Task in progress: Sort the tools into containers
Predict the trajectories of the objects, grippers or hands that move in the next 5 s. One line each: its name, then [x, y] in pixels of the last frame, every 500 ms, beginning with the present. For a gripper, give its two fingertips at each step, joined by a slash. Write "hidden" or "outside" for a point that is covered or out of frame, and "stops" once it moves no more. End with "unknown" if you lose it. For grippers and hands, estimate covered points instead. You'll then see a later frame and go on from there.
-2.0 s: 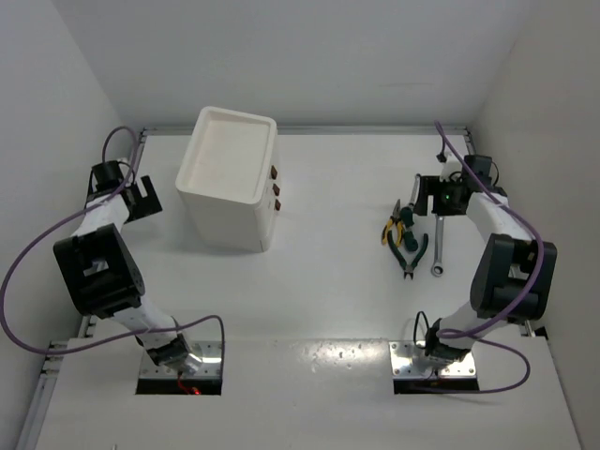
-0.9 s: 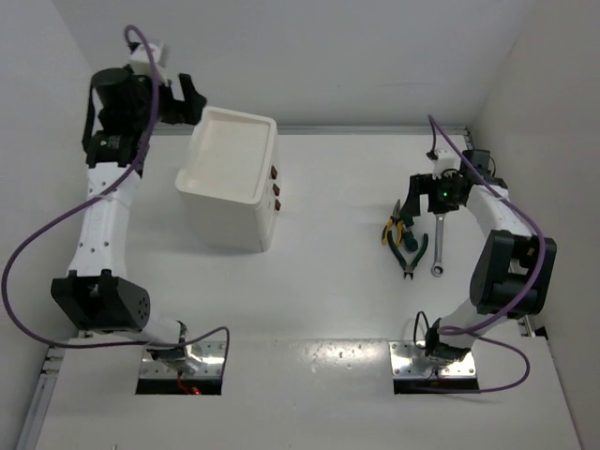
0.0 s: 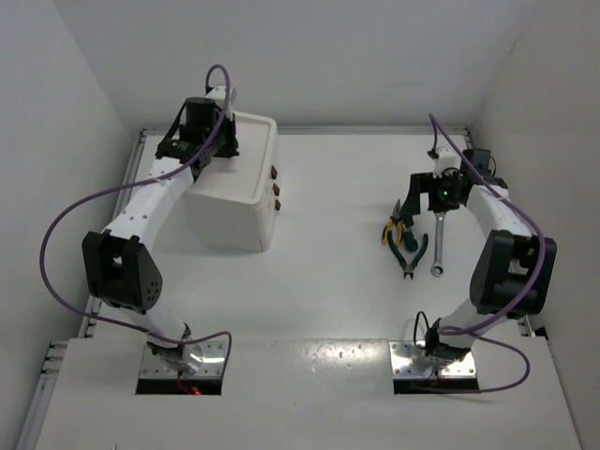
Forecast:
first white drawer with brown handle: [238, 167] [238, 167] [238, 167] [238, 167] [238, 167] [238, 167] [240, 167] [241, 168] [255, 169] [273, 171] [283, 172]
robot's right gripper: [403, 209]/[428, 206] [420, 216]/[436, 215] [365, 192]/[371, 188] [306, 179]/[308, 172] [285, 181]/[286, 168] [274, 175]/[275, 161] [273, 177]/[274, 168] [275, 180]/[275, 180] [297, 178]/[297, 178] [314, 177]/[314, 177] [329, 180]/[329, 180]

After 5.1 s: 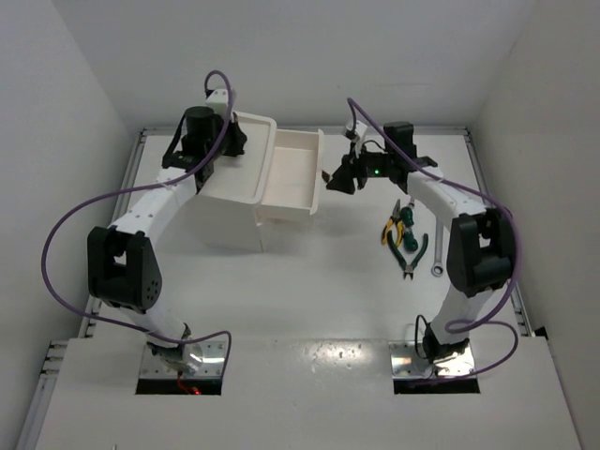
yellow-handled pliers: [393, 224] [393, 224] [393, 224] [393, 224] [393, 224] [393, 224] [392, 223] [378, 219] [359, 215] stops
green-handled cutters: [408, 255] [408, 255] [408, 255] [408, 255] [408, 255] [408, 255] [407, 253] [399, 248] [390, 243] stops
stubby green screwdriver: [410, 239] [410, 239] [410, 239] [410, 239] [410, 239] [410, 239] [410, 239] [401, 236] [389, 232] stops
robot's right gripper: [328, 186]/[333, 177] [353, 177]/[372, 164] [396, 207]/[420, 206] [389, 218]/[392, 218] [380, 222]/[390, 224] [383, 229]/[392, 231] [384, 229]/[390, 230] [376, 211]/[379, 212] [369, 205]/[379, 206] [365, 214]/[370, 212] [365, 218]/[374, 214]

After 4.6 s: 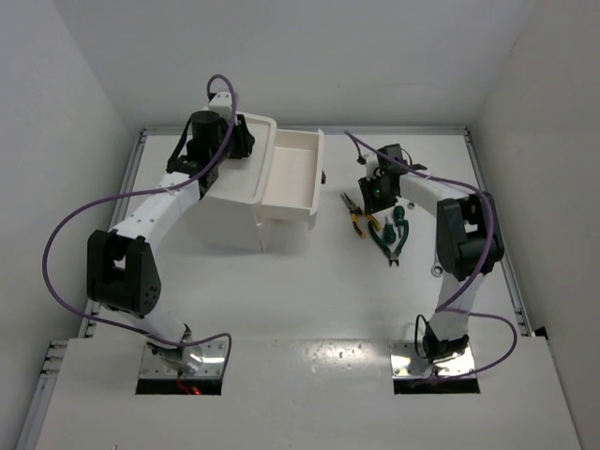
yellow-handled pliers: [359, 215] [362, 209] [365, 204] [352, 148] [306, 129] [293, 166] [291, 186] [292, 187] [292, 187] [286, 187] [281, 186]
robot's left gripper: [244, 143]/[253, 144] [243, 144]/[252, 144] [243, 144]/[252, 145] [241, 144]/[250, 144] [237, 141]/[246, 140] [236, 140]/[245, 139] [237, 141]/[243, 140] [235, 143]/[246, 143] stops
robot's right gripper: [368, 213]/[374, 210] [365, 220]/[373, 216] [372, 216]/[372, 216] [370, 122]/[370, 122] [314, 149]/[314, 149] [299, 174]/[301, 174] [279, 144]/[288, 144] [341, 171]/[352, 171] [328, 184]/[338, 183] [315, 187]/[325, 189] [311, 184]/[321, 187]

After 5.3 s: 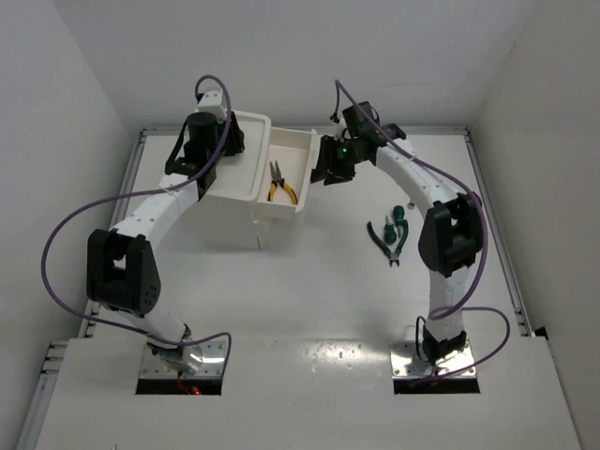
first white drawer with brown handle: [277, 172] [277, 167] [258, 165] [237, 164] [228, 165] stops
robot's left gripper: [232, 143]/[243, 142] [232, 143]/[244, 142] [232, 143]/[244, 143] [233, 144]/[245, 143] [232, 144]/[244, 143] [238, 143]/[253, 145] [240, 143]/[258, 147] [237, 143]/[247, 144] stops
robot's right gripper: [313, 180]/[324, 182] [316, 167]/[328, 170] [291, 169]/[300, 170] [270, 173]/[279, 175] [264, 177]/[278, 179] [298, 205]/[305, 196] [288, 208]/[293, 197] [278, 201]/[281, 187] [269, 202]/[273, 187] [267, 194]/[271, 182] [267, 190]/[267, 190]

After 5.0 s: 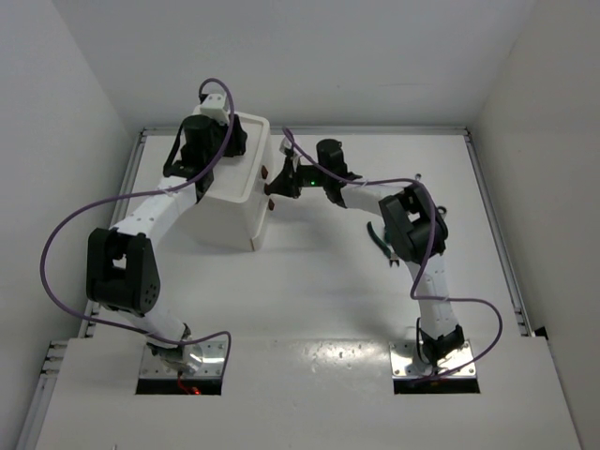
second white drawer with brown handle: [234, 184] [248, 186] [270, 190] [277, 192] stops
stubby green screwdriver with orange cap: hidden [398, 217] [398, 217] [398, 217] [398, 217] [398, 217] [398, 217] [398, 217] [392, 212] [336, 165] [297, 169]
robot's right gripper: [267, 190]/[267, 190] [284, 190]/[284, 190] [307, 192]/[307, 192] [316, 198]/[317, 196] [333, 191]/[342, 178] [382, 207]/[400, 202] [397, 211]/[416, 210] [393, 211]/[412, 211] [392, 210]/[400, 210] [336, 157]/[341, 157] [290, 161]/[295, 161]

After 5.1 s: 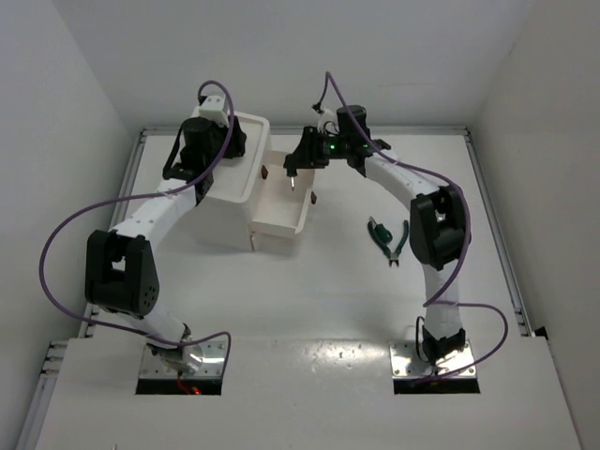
stubby green screwdriver with orange cap: [292, 171] [292, 195] [297, 198] stops
stubby green screwdriver: [382, 231] [382, 231] [382, 231] [381, 229] [381, 226] [376, 214] [343, 159] [302, 171] [286, 181] [278, 191] [277, 192]
robot's right gripper: [286, 165]/[292, 165] [296, 151]/[308, 146] [376, 246]/[392, 237] [388, 244]/[404, 237] [379, 237]/[394, 229] [379, 231]/[385, 228] [338, 157]/[344, 155] [299, 180]/[304, 179] [282, 172]/[293, 169] [344, 193]/[344, 193] [326, 214]/[326, 214]

